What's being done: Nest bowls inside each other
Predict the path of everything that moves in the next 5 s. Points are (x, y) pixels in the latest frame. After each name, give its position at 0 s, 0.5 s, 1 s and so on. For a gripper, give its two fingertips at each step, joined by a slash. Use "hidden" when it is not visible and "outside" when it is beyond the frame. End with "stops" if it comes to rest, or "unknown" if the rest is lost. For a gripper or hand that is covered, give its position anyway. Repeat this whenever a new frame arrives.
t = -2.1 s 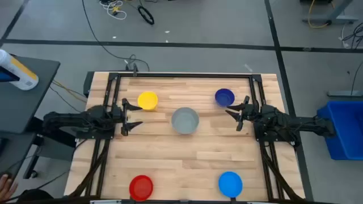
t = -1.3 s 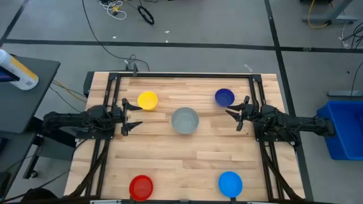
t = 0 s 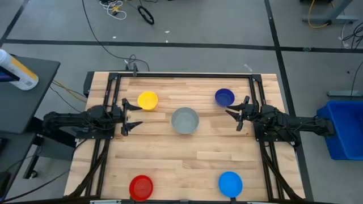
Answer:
dark blue bowl: (225, 97) (225, 97) (225, 97) (225, 97) (225, 97) (225, 97) (224, 97) (221, 97) (206, 96) (189, 104) (173, 112)
robot's left gripper: (143, 109)/(143, 122) (142, 108)/(143, 121) (139, 100)/(142, 111) (138, 99)/(142, 109) (139, 99)/(142, 109) (141, 103)/(144, 113) stops
robot's right gripper: (225, 110)/(226, 107) (225, 110)/(226, 107) (226, 107)/(228, 104) (227, 113)/(229, 109) (222, 109)/(225, 104) (219, 108)/(222, 103) (220, 105)/(220, 105) (215, 106)/(215, 106) (203, 106)/(203, 106) (183, 120)/(183, 119) (176, 124)/(176, 124)

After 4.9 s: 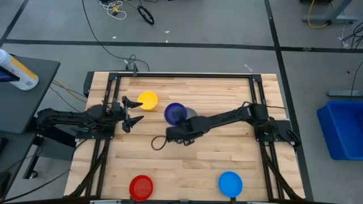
dark blue bowl: (176, 114) (161, 106) (158, 104) (158, 109) (159, 108) (160, 109) (161, 109) (166, 112) (180, 117) (181, 117) (179, 121)
robot's left gripper: (143, 104)/(144, 116) (145, 105)/(144, 116) (148, 104)/(149, 114) (151, 103)/(152, 111) (155, 103)/(155, 103) (157, 103)/(157, 103) (157, 100)/(157, 100) (164, 103)/(164, 103) (180, 107)/(180, 107) (183, 109)/(183, 109) (180, 113)/(180, 113)
robot's right gripper: (179, 124)/(179, 124) (166, 112)/(166, 112) (164, 110)/(164, 110) (163, 115)/(163, 115) (163, 114)/(163, 114) (163, 117)/(161, 116) (167, 120)/(165, 117) (188, 101)/(191, 96) (207, 96)/(210, 89) (232, 84)/(236, 78) (235, 87)/(238, 81)

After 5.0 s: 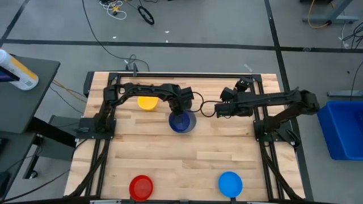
robot's left gripper: (180, 113)/(180, 113) (182, 112)/(182, 114) (185, 103)/(185, 112) (181, 87)/(180, 99) (158, 102)/(157, 113) (156, 109)/(155, 120) (156, 104)/(157, 114) (157, 109)/(156, 120) (153, 104)/(156, 112) (150, 102)/(154, 109) (148, 106)/(152, 112)
robot's right gripper: (235, 87)/(238, 81) (236, 87)/(239, 81) (233, 86)/(237, 80) (226, 94)/(230, 88) (218, 125)/(219, 117) (225, 166)/(226, 158) (228, 174)/(230, 166) (228, 170)/(230, 162) (229, 169)/(230, 161) (231, 166)/(233, 158) (233, 167)/(234, 159)

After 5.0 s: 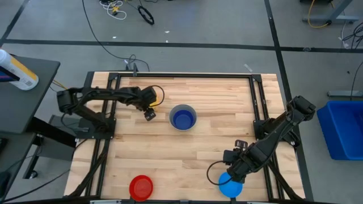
yellow bowl: (148, 101) (149, 100) (158, 93) (163, 103) (167, 112) (170, 119) (172, 124) (174, 123) (176, 121) (179, 118) (182, 112)
robot's left gripper: (148, 106)/(152, 112) (152, 107)/(152, 107) (163, 103)/(163, 103) (164, 114)/(164, 114) (165, 123)/(165, 123) (168, 134)/(168, 134) (168, 136)/(168, 136) (170, 136)/(170, 136) (175, 128)/(173, 136) (159, 104)/(160, 119) (155, 99)/(158, 112)
robot's right gripper: (233, 167)/(234, 159) (232, 166)/(233, 159) (222, 157)/(223, 150) (205, 141)/(205, 134) (192, 131)/(190, 124) (183, 134)/(181, 128) (180, 137)/(177, 131) (176, 134)/(176, 134) (178, 133)/(178, 133) (181, 128)/(181, 128) (184, 123)/(184, 122)

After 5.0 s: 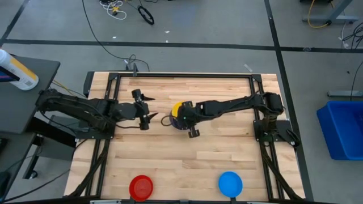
light blue bowl: (230, 184) (230, 184) (230, 184) (230, 184) (230, 184) (230, 184) (230, 185) (228, 184) (221, 181) (206, 158) (188, 120)
robot's left gripper: (155, 99)/(158, 112) (155, 98)/(159, 111) (155, 98)/(159, 111) (155, 98)/(159, 110) (157, 108)/(159, 121) (152, 127)/(152, 139) (154, 127)/(154, 139) (154, 127)/(153, 139) (154, 126)/(154, 138) (154, 124)/(155, 137) (154, 122)/(155, 134)
robot's right gripper: (184, 123)/(184, 122) (185, 127)/(185, 127) (183, 129)/(182, 121) (182, 124)/(182, 117) (182, 137)/(182, 129) (205, 170)/(206, 161) (229, 179)/(233, 171) (236, 180)/(239, 173) (229, 177)/(229, 177) (206, 151)/(206, 151) (188, 107)/(188, 107)

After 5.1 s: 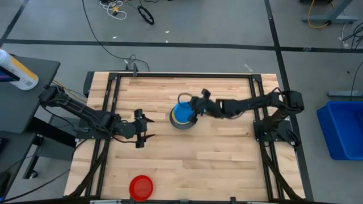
red bowl: (141, 188) (141, 188) (141, 188) (141, 188) (141, 188) (141, 188) (141, 188) (141, 188) (141, 188) (158, 169) (173, 147)
robot's left gripper: (154, 122)/(155, 134) (154, 121)/(155, 133) (154, 121)/(155, 133) (154, 121)/(155, 133) (154, 119)/(155, 132) (153, 119)/(154, 131) (152, 119)/(154, 131) (142, 155)/(140, 166) (144, 169)/(142, 180) (155, 161)/(155, 161) (171, 137)/(171, 137)
robot's right gripper: (188, 104)/(188, 104) (190, 105)/(190, 105) (186, 109)/(186, 109) (188, 112)/(189, 111) (183, 113)/(185, 107) (182, 108)/(185, 101) (181, 107)/(184, 100) (182, 132)/(185, 123) (188, 149)/(192, 141) (189, 158)/(192, 150) (183, 153)/(188, 145)

